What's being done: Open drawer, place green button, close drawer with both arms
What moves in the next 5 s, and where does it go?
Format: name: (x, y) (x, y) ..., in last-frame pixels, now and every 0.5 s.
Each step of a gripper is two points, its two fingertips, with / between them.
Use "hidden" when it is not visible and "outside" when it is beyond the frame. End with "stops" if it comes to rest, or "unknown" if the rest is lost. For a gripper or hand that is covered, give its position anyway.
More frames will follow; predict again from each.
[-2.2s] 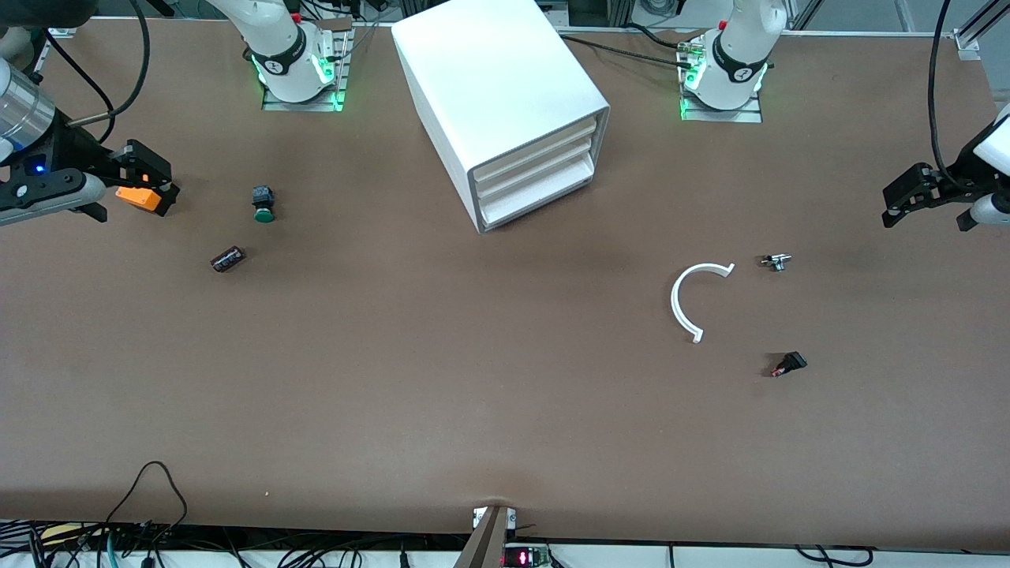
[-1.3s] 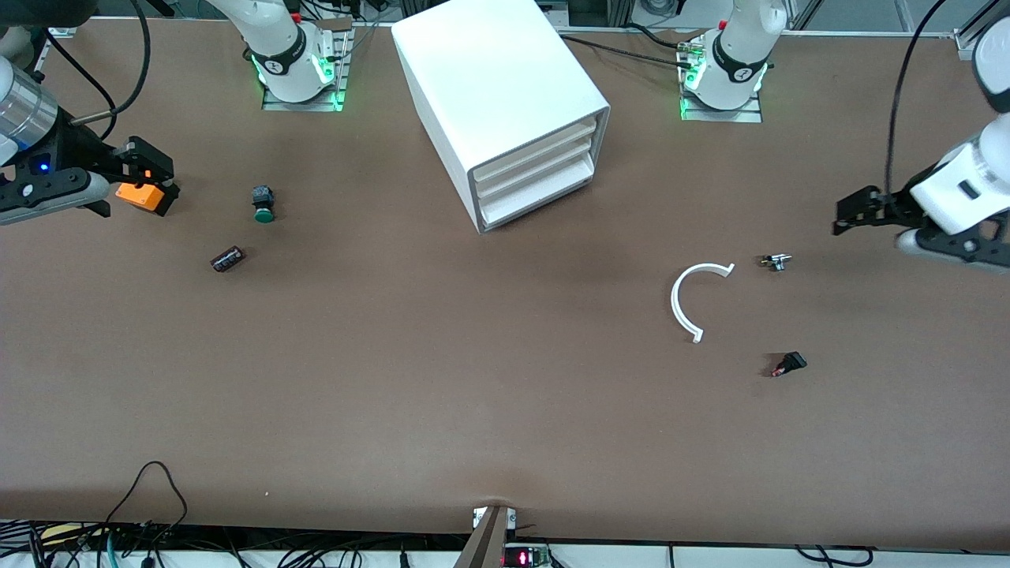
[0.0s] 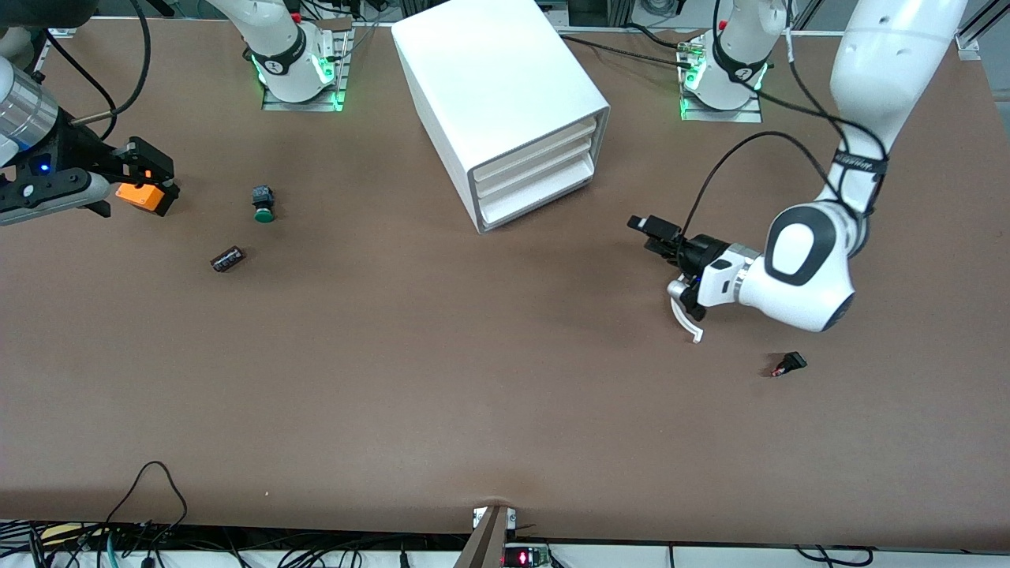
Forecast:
white drawer: (521, 174) (521, 174) (521, 174) (521, 174) (521, 174) (521, 174) (531, 187) (547, 208) (551, 213) stops
robot's left gripper: (631, 222)/(646, 243) (590, 212)/(594, 230) (558, 195)/(556, 212) (525, 184)/(525, 199) (520, 188)/(520, 195) (521, 192)/(522, 195) (534, 211)/(535, 214) (553, 237)/(554, 240) (562, 248)/(564, 251) (594, 249)/(602, 255) (682, 253)/(704, 263)
robot's right gripper: (112, 212)/(173, 195) (111, 214)/(173, 197) (114, 217)/(175, 201) (118, 227)/(179, 211) (133, 241)/(191, 225) (129, 233)/(185, 218) (175, 240)/(223, 224) (223, 234)/(264, 220) (248, 210)/(285, 198) (237, 206)/(272, 194) (241, 206)/(272, 196)

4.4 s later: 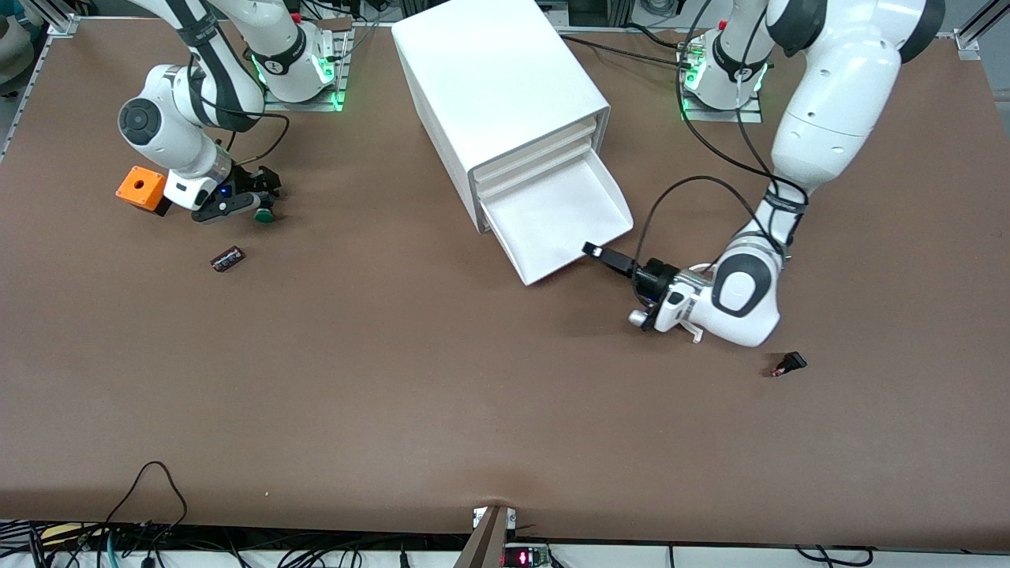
green push button: (264, 204) (263, 204) (266, 209) (288, 230) (332, 244) (435, 247) (523, 242) (548, 237) stops
robot's left gripper: (584, 247)/(591, 253) (667, 254)/(687, 264) (756, 248)/(791, 264) (831, 236)/(887, 254) (863, 209)/(931, 215) (891, 201)/(956, 198) (886, 203)/(951, 199) (881, 205)/(946, 202) (861, 207)/(923, 205) (855, 215)/(915, 211) (796, 246)/(849, 235)
robot's right gripper: (239, 206)/(274, 194) (241, 206)/(271, 196) (250, 205)/(266, 201) (282, 229)/(299, 225) (308, 237)/(329, 233) (426, 236)/(448, 234) (516, 235)/(537, 236) (544, 223)/(563, 225) (541, 224)/(560, 227) (517, 237)/(561, 245) (422, 278)/(474, 283)

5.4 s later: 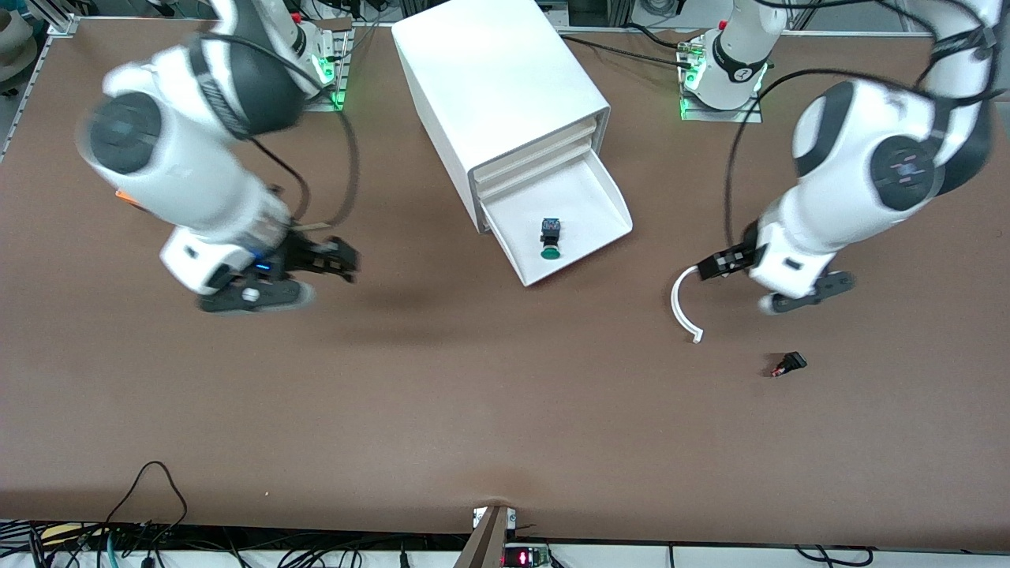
green push button: (551, 238) (551, 238) (550, 238) (539, 226) (521, 200) hidden hidden hidden hidden hidden hidden
white drawer: (554, 218) (554, 218) (554, 217) (542, 204) (524, 179) (520, 172) stops
robot's left gripper: (704, 274)/(751, 259) (618, 296)/(658, 277) (577, 291)/(613, 272) (545, 265)/(580, 247) (511, 231)/(548, 216) (498, 214)/(534, 200) (505, 229)/(540, 214) (553, 283)/(592, 269) (634, 301)/(678, 294) (735, 272)/(788, 269) (810, 229)/(870, 223)
robot's right gripper: (294, 283)/(350, 278) (151, 240)/(211, 224) (135, 208)/(194, 192) (136, 220)/(195, 205) stops

